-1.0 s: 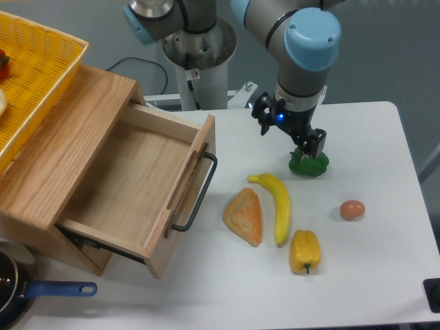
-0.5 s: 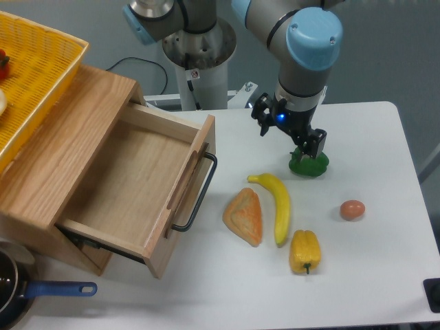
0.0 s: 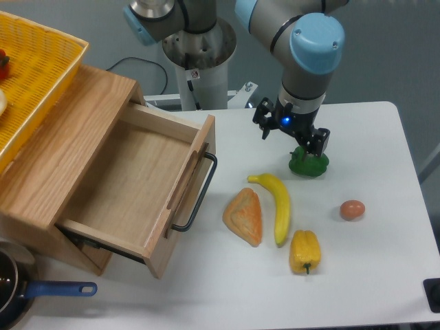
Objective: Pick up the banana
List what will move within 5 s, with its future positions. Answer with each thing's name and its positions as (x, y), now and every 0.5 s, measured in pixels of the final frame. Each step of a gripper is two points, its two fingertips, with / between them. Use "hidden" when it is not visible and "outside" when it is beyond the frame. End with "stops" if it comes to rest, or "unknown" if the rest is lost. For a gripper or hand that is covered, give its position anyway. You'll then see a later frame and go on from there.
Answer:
gripper: (303, 156)/(267, 137) (310, 163)/(271, 151) (310, 177)/(272, 168) (312, 189)/(275, 180) (319, 203)/(283, 195) (319, 206)/(284, 198) (315, 207)/(280, 199) (308, 210)/(274, 201) stops

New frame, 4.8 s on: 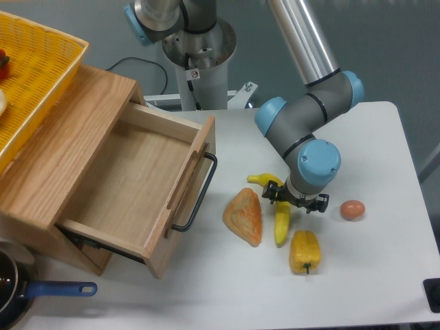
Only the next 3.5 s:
yellow banana: (278, 203) (279, 203) (281, 203) (285, 202) (289, 202) (294, 195) (298, 188) (294, 181)
gripper: (307, 209)/(274, 200) (308, 209)/(275, 202) (305, 209)/(277, 202) (298, 208)/(283, 204) (298, 208)/(288, 206) (308, 205)/(297, 202) (311, 195)/(300, 192) (303, 187)/(292, 182)

